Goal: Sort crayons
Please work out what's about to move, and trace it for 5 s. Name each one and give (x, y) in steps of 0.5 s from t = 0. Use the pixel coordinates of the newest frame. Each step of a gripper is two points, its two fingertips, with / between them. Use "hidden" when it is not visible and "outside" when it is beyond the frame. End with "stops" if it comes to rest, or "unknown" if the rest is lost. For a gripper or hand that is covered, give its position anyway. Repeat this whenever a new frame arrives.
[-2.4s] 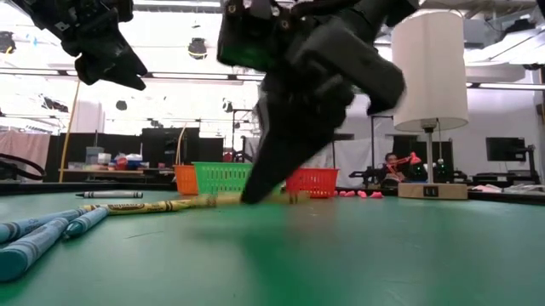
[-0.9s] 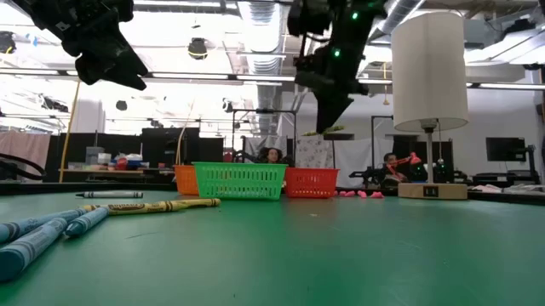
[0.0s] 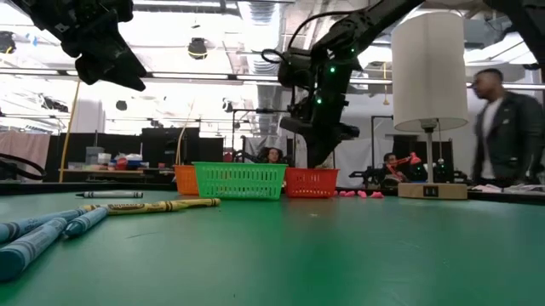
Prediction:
yellow crayon: (317, 167) (312, 192) stops
yellow crayon: (182, 204) (182, 204) (182, 204) (182, 204) (184, 204) (190, 204) (199, 199) (224, 142) (279, 107) (314, 131) (314, 151)
robot's right gripper: (313, 169)/(314, 169) (308, 162)/(314, 162) (239, 78)/(237, 86) (195, 144)/(193, 143) (190, 178)/(188, 177) (198, 215)/(195, 212) (200, 216)/(200, 216) (196, 124)/(196, 124) (287, 94)/(287, 94) (316, 130)/(317, 130) (307, 149)/(308, 149)

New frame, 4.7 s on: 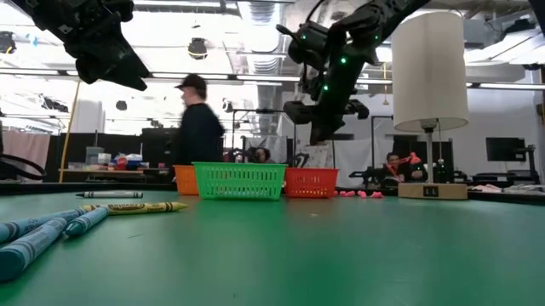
yellow crayon: (318, 143) (312, 158) (310, 185) (310, 190) stops
robot's right gripper: (315, 142)/(316, 142) (309, 160)/(310, 160) (308, 160)/(310, 160) (306, 160)/(313, 160) (289, 118)/(295, 119) (231, 55)/(232, 62) (174, 87)/(177, 93) (133, 131)/(134, 135) (148, 161)/(147, 162) (149, 162)/(148, 163) (151, 177)/(150, 177)

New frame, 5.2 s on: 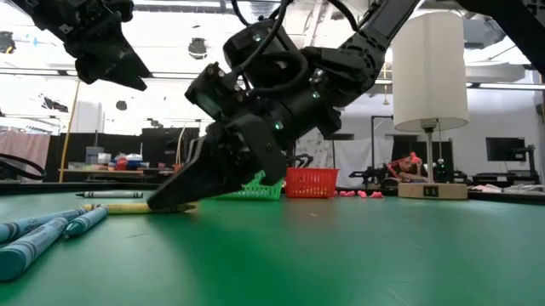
yellow crayon: (139, 208) (139, 207) (138, 206) (143, 173) (192, 138) (239, 106) (290, 117) (313, 142) (313, 160) (311, 189) (311, 189)
robot's right gripper: (155, 202)/(153, 200) (165, 220)/(166, 218) (164, 213)/(164, 213) (157, 174)/(157, 174) (188, 142)/(189, 142) (242, 105)/(242, 105) (294, 118)/(295, 117) (321, 141)/(321, 141) (315, 160)/(316, 160) (310, 153)/(316, 152) (282, 49)/(285, 57)

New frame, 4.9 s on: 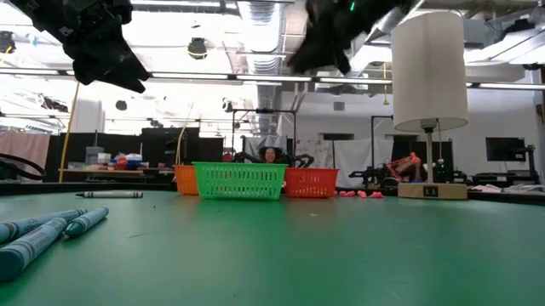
robot's right gripper: (288, 71)/(293, 76) outside outside (59, 46)/(81, 67) (116, 97)/(133, 106) (128, 135)/(145, 142) (116, 156)/(136, 163) (88, 160)/(111, 167) (104, 185)/(126, 190) (96, 178)/(118, 182) (97, 178)/(119, 182)

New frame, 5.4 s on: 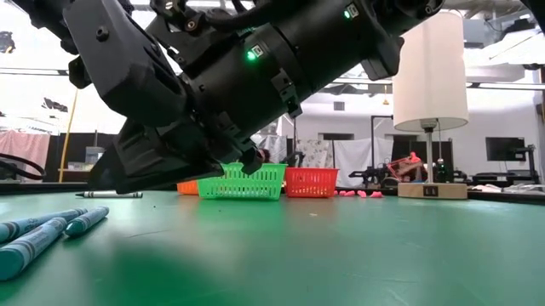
blue crayon: (87, 222) (87, 222) (90, 221) (95, 221) (123, 217) (180, 211) (200, 210) (189, 209) (192, 209) (205, 209) (217, 208)
robot's right gripper: (102, 180)/(123, 184) (131, 207)/(150, 208) (56, 126)/(80, 133) (75, 179)/(95, 183) (136, 215)/(154, 214) (189, 216)/(205, 212) (240, 149)/(255, 149) (193, 162)/(210, 166) (181, 164)/(198, 169) (173, 177)/(190, 182) (214, 213)/(231, 215)

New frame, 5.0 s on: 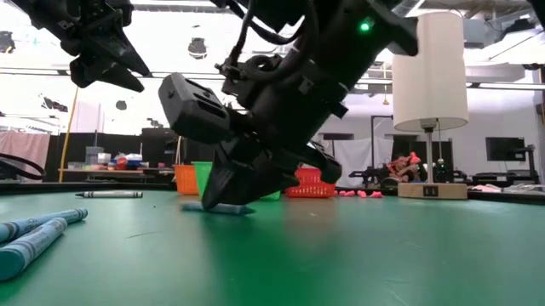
blue crayon: (217, 208) (236, 208) (243, 208) (242, 207) (242, 207) (242, 207) (243, 198) (247, 175) (251, 152) (257, 143) (262, 149)
robot's left gripper: (144, 87)/(149, 73) (145, 87)/(149, 73) (145, 87)/(149, 73) (144, 88)/(148, 75) (145, 88)/(150, 76) (142, 90)/(147, 78) (141, 92)/(145, 80) (139, 94)/(144, 82) (138, 95)/(143, 83) stops
robot's right gripper: (214, 213)/(231, 215) (250, 200)/(265, 197) (250, 195)/(259, 185) (225, 174)/(230, 168) (244, 171)/(255, 170) (221, 187)/(237, 182) (228, 222)/(240, 215) (218, 204)/(219, 204) (203, 129)/(203, 129) (250, 142)/(250, 142) (253, 151)/(256, 149)

